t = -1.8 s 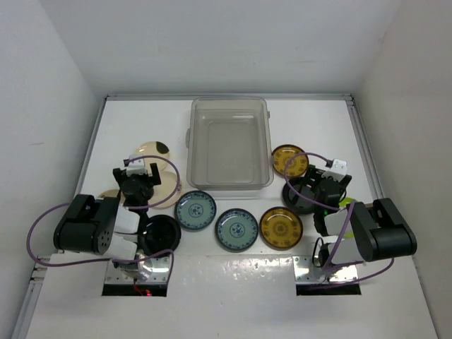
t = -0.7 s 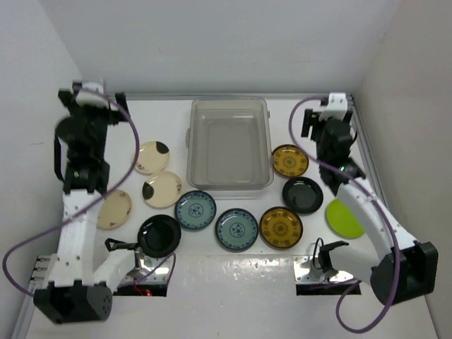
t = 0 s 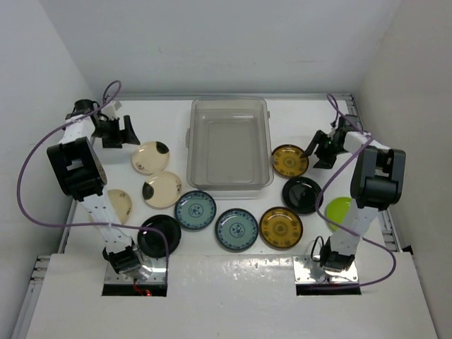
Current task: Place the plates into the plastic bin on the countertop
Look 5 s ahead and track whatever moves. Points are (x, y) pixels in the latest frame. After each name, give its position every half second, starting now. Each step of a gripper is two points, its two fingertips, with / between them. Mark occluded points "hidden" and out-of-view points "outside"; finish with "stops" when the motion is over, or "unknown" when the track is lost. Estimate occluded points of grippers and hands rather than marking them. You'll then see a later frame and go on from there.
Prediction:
yellow patterned plate: (290, 161) (287, 156) (266, 101) (239, 136) (227, 154) (227, 154) (227, 154) (227, 154) (227, 154) (227, 154) hidden
cream plate with dark patch: (150, 157) (150, 157) (150, 157) (150, 157) (146, 135) (163, 81) (217, 142) (226, 155) stops
black plate: (302, 196) (302, 196) (302, 196) (302, 196) (302, 196) (302, 196) (302, 196) (299, 192) (272, 156) (240, 134) (228, 156)
robot's left gripper: (123, 146)/(139, 143) (125, 152)/(140, 148) (127, 155)/(141, 152) (133, 157)/(144, 154) (139, 149)/(139, 149) (148, 74)/(148, 74) (212, 136)/(212, 136) (209, 138)/(222, 143) (143, 104)/(162, 107) (135, 180)/(151, 178) (139, 182)/(150, 182)
robot's right gripper: (302, 158)/(313, 166) (305, 163)/(305, 163) (288, 105)/(288, 105) (248, 151)/(248, 151) (235, 140)/(255, 144) (318, 163)/(333, 178) (315, 199)/(324, 210) (312, 204)/(312, 205) (341, 142)/(341, 142) (251, 143)/(251, 143) (235, 150)/(254, 152)

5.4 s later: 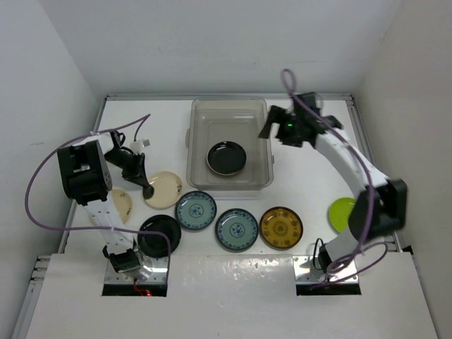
cream plate with dark patch: (162, 189) (185, 157) (223, 135) (225, 156) stops
lime green plate: (350, 218) (350, 218) (350, 218) (345, 208) (333, 187) (268, 108) (228, 153) (227, 156) stops
cream floral plate: (111, 209) (111, 209) (111, 209) (111, 209) (111, 209) (111, 209) (111, 209) (115, 209) (155, 153) (200, 121) (227, 150)
robot's left gripper: (148, 185)/(148, 185) (129, 104)/(129, 104) (209, 126)/(209, 126) (207, 143)/(214, 145) (187, 120)/(200, 124) (96, 158)/(115, 154) (79, 207)/(97, 198) (98, 214)/(100, 213) (80, 156)/(80, 156) (193, 115)/(193, 115) (216, 136)/(217, 137)
robot's right gripper: (262, 135)/(283, 142) (348, 196)/(355, 221) (359, 219)/(361, 245) (349, 214)/(353, 230) (345, 204)/(345, 204) (291, 113)/(291, 113) (245, 150)/(248, 150) (236, 146)/(255, 148) (307, 166)/(324, 182) (295, 219)/(310, 234) (293, 218)/(299, 224)

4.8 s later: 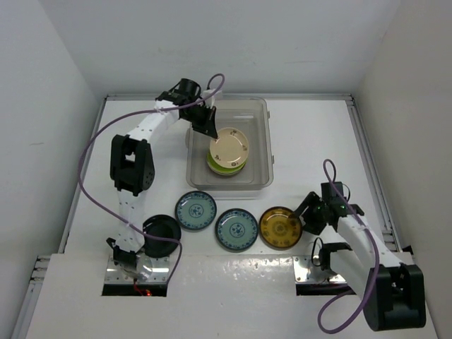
yellow patterned plate: (281, 228) (286, 205) (308, 168) (234, 137) (225, 154) stops
blue patterned plate: (237, 230) (234, 230) (234, 230) (234, 230) (234, 230) (234, 230) (228, 232) (227, 235) (221, 188) (225, 146) (225, 153)
robot's left gripper: (217, 136)/(217, 136) (207, 135)/(218, 141) (168, 100)/(185, 107) (110, 171)/(127, 170) (101, 174)/(119, 173) (95, 177)/(114, 176) (93, 177)/(113, 178) (93, 178)/(112, 179) (124, 185)/(138, 191) (142, 203)/(153, 213) (150, 219)/(152, 222)
robot's right gripper: (291, 218)/(301, 228) (301, 219)/(301, 219) (336, 164)/(336, 164) (250, 136)/(250, 136) (235, 145)/(256, 145) (258, 231)/(277, 227) (248, 225)/(258, 225) (245, 230)/(245, 230) (236, 172)/(236, 172) (241, 153)/(248, 154) (240, 146)/(258, 148)

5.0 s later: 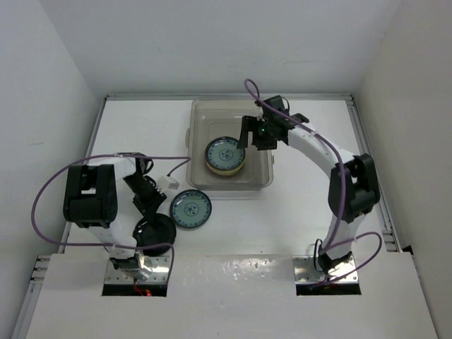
black plate: (155, 234) (154, 221) (155, 140) (223, 137) (225, 153) stops
blue patterned plate: (191, 209) (197, 210) (197, 210) (197, 210) (197, 210) (197, 210) (197, 210) (195, 210) (188, 193) (169, 126) (216, 141)
robot's left gripper: (150, 219)/(152, 222) (143, 206)/(143, 206) (137, 123)/(137, 123) (209, 128)/(209, 128) (201, 130)/(212, 139) (170, 185)/(179, 189) (175, 197)/(184, 197) (181, 212)/(182, 212) (168, 199)/(168, 199) (125, 134)/(125, 134) (211, 132)/(211, 132)
robot's right gripper: (240, 146)/(258, 148) (261, 144)/(279, 148) (277, 156)/(295, 163) (283, 167)/(302, 175) (286, 168)/(305, 175) (288, 170)/(307, 177) (294, 173)/(315, 180) (294, 173)/(315, 180) (294, 170)/(316, 177) (288, 164)/(309, 171) (289, 163)/(310, 170)

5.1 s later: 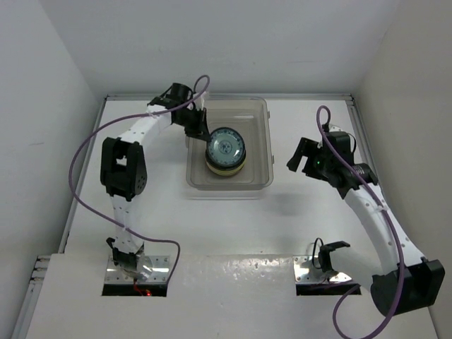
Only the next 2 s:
robot's left gripper: (211, 139)/(211, 139) (208, 143)/(223, 147) (99, 98)/(127, 100) (91, 151)/(117, 147) (94, 150)/(120, 146)
robot's right gripper: (290, 163)/(311, 170) (293, 166)/(317, 173) (314, 164)/(342, 171) (331, 164)/(362, 170) (333, 169)/(365, 175)

